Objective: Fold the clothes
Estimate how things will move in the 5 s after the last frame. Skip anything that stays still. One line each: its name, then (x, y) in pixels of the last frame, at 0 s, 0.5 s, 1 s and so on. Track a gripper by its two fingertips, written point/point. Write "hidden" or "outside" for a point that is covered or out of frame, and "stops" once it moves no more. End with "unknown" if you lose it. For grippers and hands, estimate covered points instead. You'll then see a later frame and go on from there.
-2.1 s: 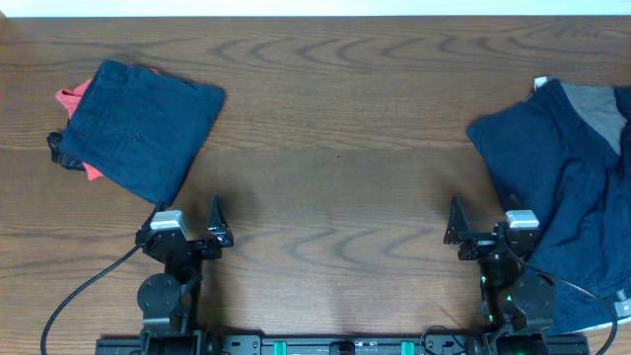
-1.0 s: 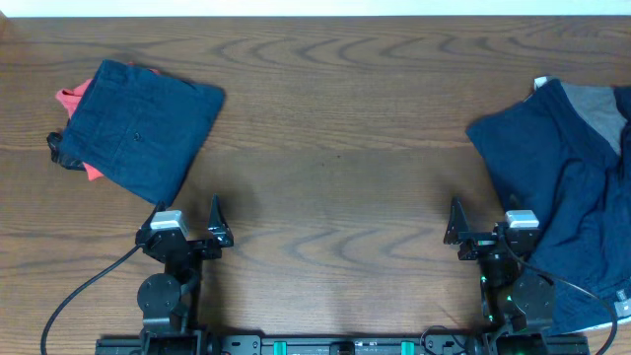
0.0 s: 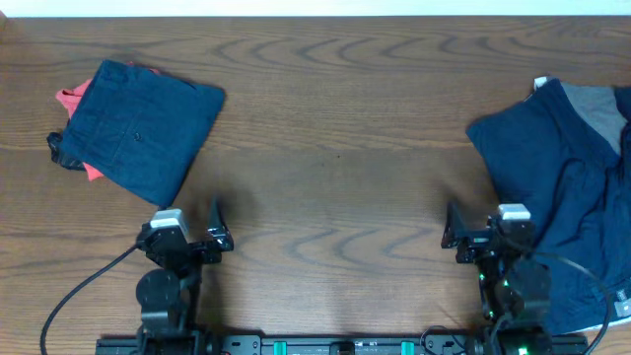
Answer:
navy blue shorts: (574, 199) (574, 199) (574, 199) (574, 198) (567, 192) (530, 176) (504, 169) (497, 165) stops
grey shorts: (587, 205) (587, 205) (587, 205) (584, 205) (566, 198) (527, 178) (504, 168) stops
robot's left gripper: (166, 210)/(216, 204) (168, 207)/(218, 197) (179, 206)/(227, 196) (179, 202)/(227, 192) stops
robot's right gripper: (451, 203)/(502, 202) (457, 183)/(509, 185) (468, 163)/(515, 160) (496, 165)/(496, 165) (546, 93)/(546, 93) (489, 79)/(489, 79) (438, 97)/(474, 88) (409, 193)/(444, 184) (401, 222)/(429, 214) (411, 226)/(427, 223) (415, 226)/(418, 225)

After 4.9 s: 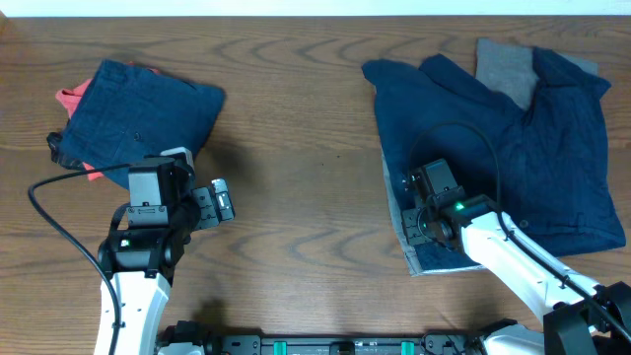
navy blue shorts: (497, 165) (497, 163) (442, 151) (420, 157) (399, 163) (380, 162) (362, 156) (351, 152) (351, 152) (347, 160) (336, 179)
grey shorts: (501, 166) (501, 166) (449, 158) (442, 163) (435, 168) (422, 170) (405, 171) (394, 172) (395, 172) (423, 181) (488, 204)
robot's left gripper: (179, 200)/(227, 190) (179, 200)/(227, 190) (179, 200)/(227, 190) (179, 200)/(227, 190) (216, 188)/(257, 179) (285, 191)/(303, 190) (269, 149)/(270, 149) (250, 141)/(251, 141) (250, 141)/(251, 141) (249, 142)/(250, 142) (214, 140)/(215, 140)
robot's right gripper: (413, 226)/(423, 224) (420, 217)/(420, 217) (343, 149)/(343, 149) (281, 184)/(306, 159) (386, 158)/(434, 149) (436, 170)/(487, 175) (491, 167)/(539, 186) (463, 178)/(494, 192) (435, 168)/(463, 176) (475, 186)/(475, 186) outside

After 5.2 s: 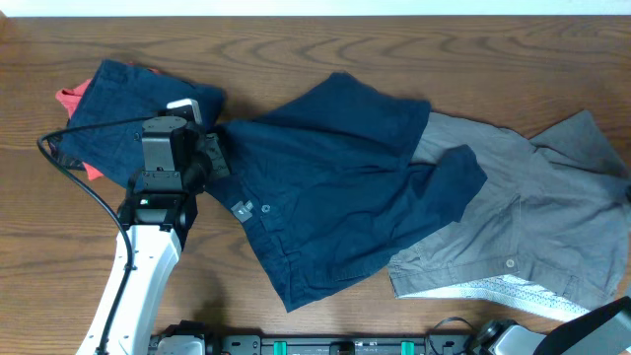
navy blue shorts: (332, 187) (332, 187) (332, 188) (333, 190) (332, 188) (331, 186) (332, 181) (334, 176) (337, 171) (374, 154) (383, 146)
grey shorts: (515, 213) (515, 213) (517, 214) (527, 217) (543, 234) (559, 251) (563, 255) stops
robot's left gripper: (211, 140)/(212, 139) (212, 155)/(214, 155) (213, 159)/(214, 159) (213, 160)/(214, 159) (212, 141)/(213, 141) (216, 140)/(217, 140) (216, 117)/(218, 116) (212, 186)/(254, 174) (234, 203)/(276, 194) (235, 200)/(276, 191) (259, 225)/(298, 213)
robot's right gripper: outside (522, 144)/(531, 148) (420, 140)/(427, 140) (497, 155)/(506, 158) (623, 240)/outside (554, 137)/(571, 150) (426, 118)/(454, 117) (395, 121)/(425, 121) (401, 122)/(401, 122) (477, 94)/(507, 109) (466, 172)/(505, 189)

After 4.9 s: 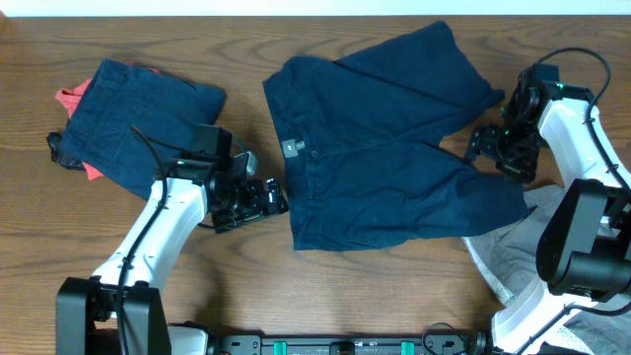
navy blue shorts: (383, 146) (383, 146) (380, 145) (377, 144) (374, 142) (365, 145) (372, 152) (373, 155) (371, 157) (372, 156) (379, 149)
grey shorts: (566, 256) (566, 256) (566, 256) (566, 256) (566, 256) (566, 255) (576, 234) (575, 227) (568, 228) stops
robot's left gripper: (250, 220)/(290, 209) (283, 251)/(325, 234) (296, 261)/(320, 246) (298, 245)/(303, 242) (290, 222)/(290, 221) (282, 230)/(283, 229) (272, 226)/(273, 225) (269, 227)/(270, 227) (268, 227)/(270, 227) (268, 227)/(269, 226) (267, 170)/(268, 169)
robot's right gripper: (467, 161)/(504, 178) (481, 176)/(522, 199) (474, 210)/(507, 239) (470, 216)/(500, 246) (463, 217)/(491, 248) (474, 225)/(474, 225) (510, 184)/(510, 184) (507, 201)/(507, 201) (506, 201)/(508, 203) (508, 203)/(508, 203) (513, 156)/(513, 156)

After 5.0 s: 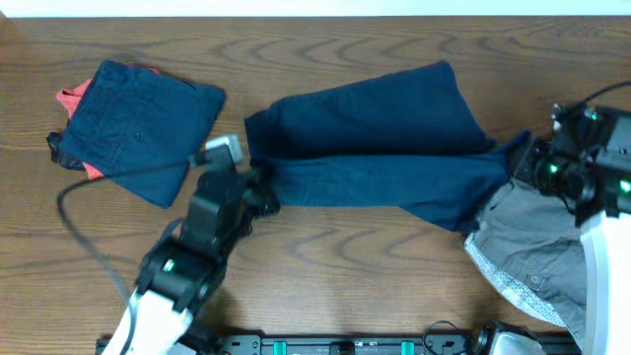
navy blue shorts: (380, 149) (365, 147) (362, 146) (362, 146) (362, 146) (362, 146) (362, 146) (362, 146) (367, 149) stops
grey shorts: (564, 229) (554, 213) (545, 213) (545, 213) (552, 216) (584, 229) (587, 237) stops
robot's left gripper: (266, 165)/(267, 165) (258, 122)/(260, 121) (228, 125)/(241, 117) (269, 154)/(283, 148) (267, 167)/(283, 161) (267, 170)/(282, 164) (235, 120)/(258, 112) (244, 133)/(266, 127) (251, 165)/(271, 158) stops
robot's right gripper: (511, 153)/(511, 153) (473, 120)/(474, 120) (458, 134)/(474, 139) (474, 189)/(483, 191) (495, 224)/(510, 231) (536, 202)/(558, 224) (464, 150)/(498, 162) (456, 153)/(489, 163) (458, 133)/(494, 143) (440, 88)/(471, 97) (445, 94)/(456, 98)

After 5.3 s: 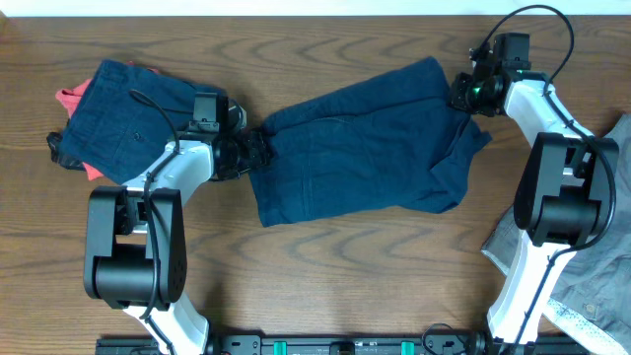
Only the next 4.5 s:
navy blue shorts: (368, 149) (368, 149) (368, 149) (368, 149) (369, 150) (376, 144) (376, 138) (373, 133) (373, 134) (373, 161)
robot's left gripper: (252, 164)/(272, 156) (252, 164)/(272, 156) (252, 164)/(272, 156) (252, 164)/(272, 156) (252, 164)/(272, 156) (252, 164)/(272, 156) (252, 165)/(272, 157) (251, 165)/(273, 156) (253, 170)/(275, 161) (261, 184)/(284, 175)
robot's right gripper: (451, 98)/(451, 98) (466, 44)/(466, 44) (441, 63)/(465, 67) (437, 83)/(463, 90) (454, 100)/(454, 100) (481, 58)/(481, 58) (463, 27)/(463, 27) (429, 55)/(445, 54) (452, 107)/(468, 108) (460, 175)/(467, 176)

